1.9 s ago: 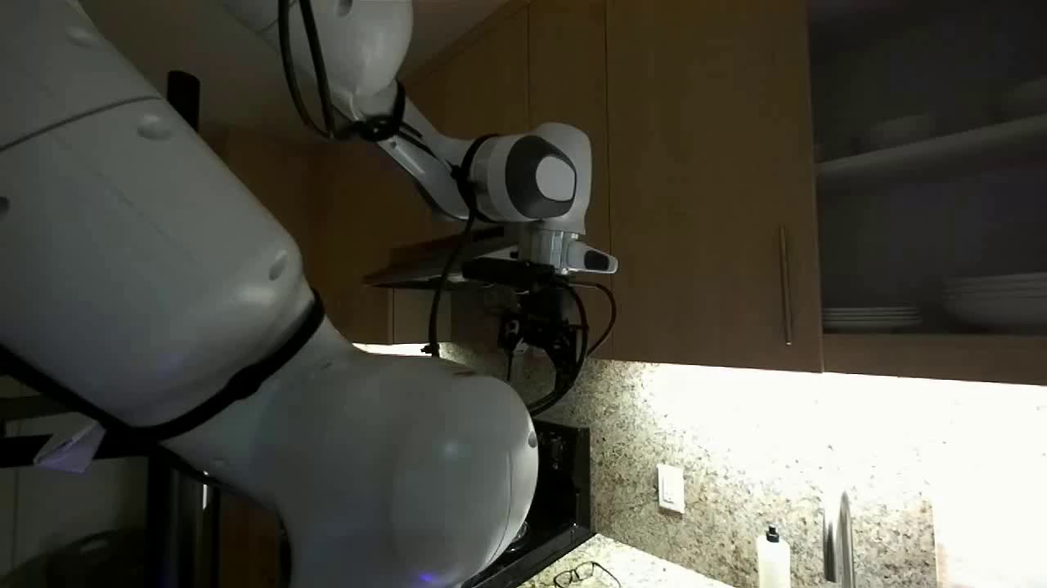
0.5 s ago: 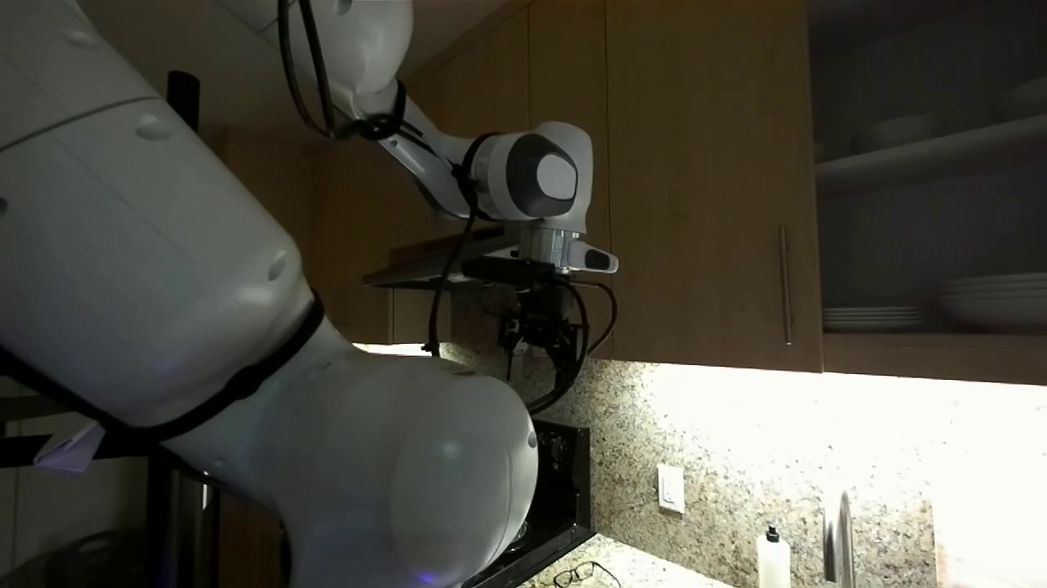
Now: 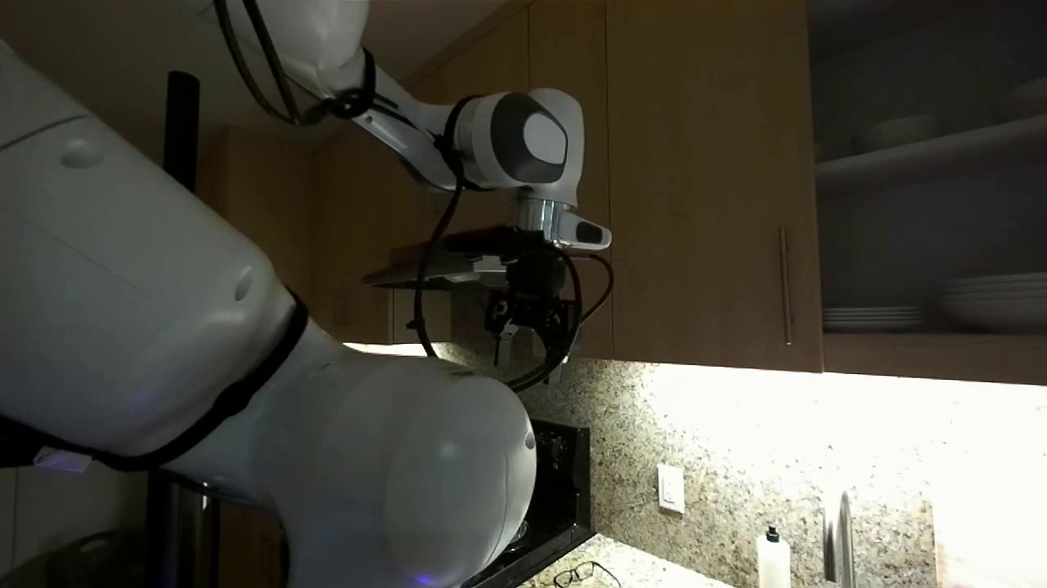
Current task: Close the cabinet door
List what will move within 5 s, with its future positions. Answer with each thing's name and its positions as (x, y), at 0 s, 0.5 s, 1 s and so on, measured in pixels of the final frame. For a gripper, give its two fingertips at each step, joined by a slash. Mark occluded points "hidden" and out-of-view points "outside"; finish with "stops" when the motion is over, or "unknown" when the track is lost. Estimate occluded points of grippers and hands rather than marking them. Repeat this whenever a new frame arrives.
gripper: (548, 383)/(503, 368) (608, 324)/(557, 324) (673, 193)/(620, 218) outside/(672, 46) outside outside outside outside outside outside outside

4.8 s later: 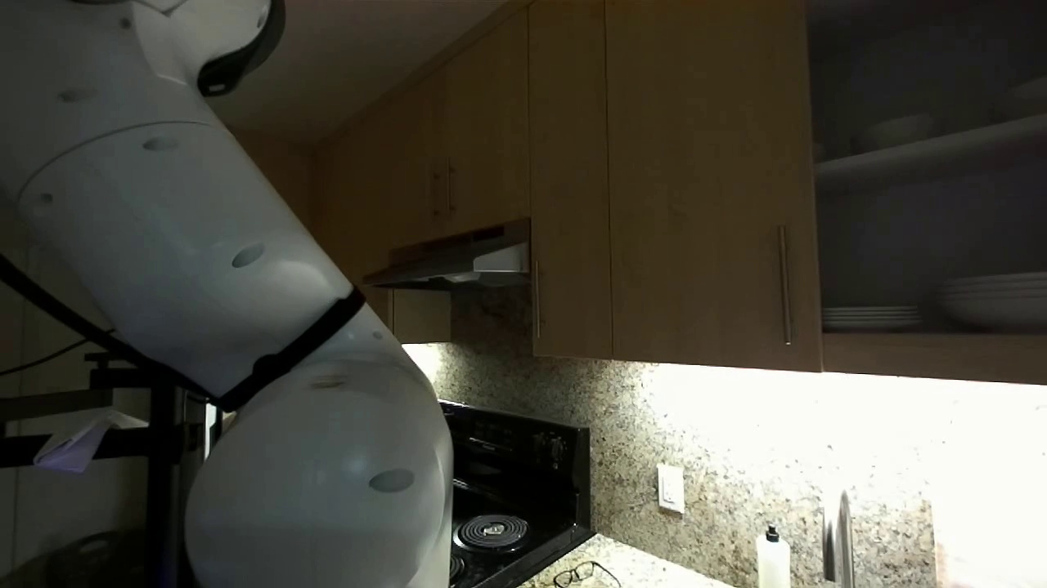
wooden cabinet door with metal handle: hidden hidden hidden hidden hidden hidden hidden (1044, 98) (1025, 141) (1002, 195) (975, 202)
gripper: outside outside outside outside outside outside outside outside outside outside (935, 2)/(929, 6)

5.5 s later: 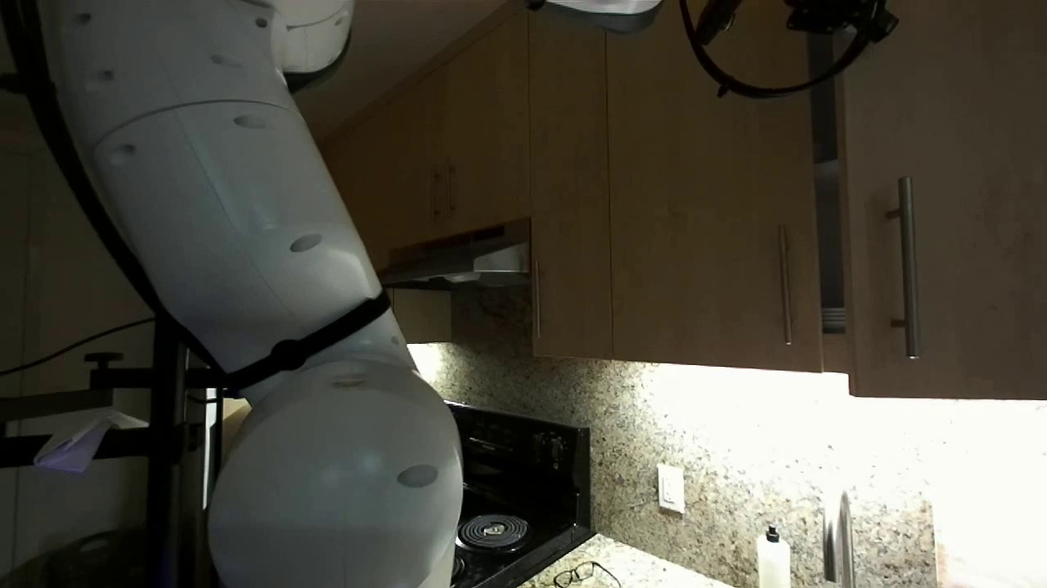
gripper: (892, 30)/(887, 34) (853, 56)/(849, 59) (813, 77)/(809, 79) (802, 82)/(797, 85) (772, 109)/(767, 112) (765, 125)/(731, 143) (774, 119)/(700, 156) (760, 157)/(678, 192) (737, 179)/(657, 206) (743, 213)/(666, 235) (759, 246)/(686, 262)

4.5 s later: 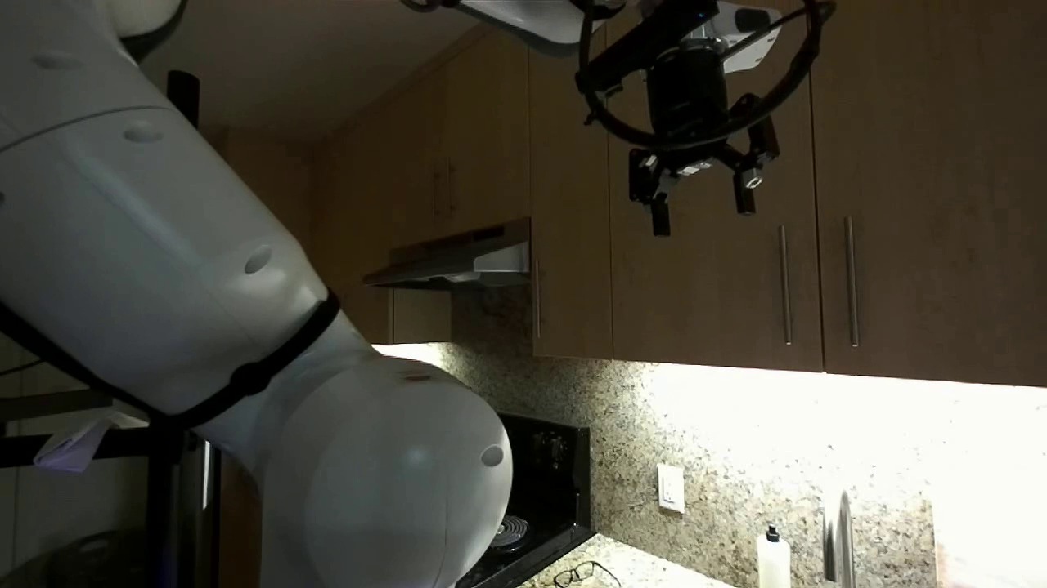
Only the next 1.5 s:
gripper: (744, 216)/(668, 237) (759, 248)/(687, 264) (759, 270)/(688, 282) (756, 271)/(685, 283)

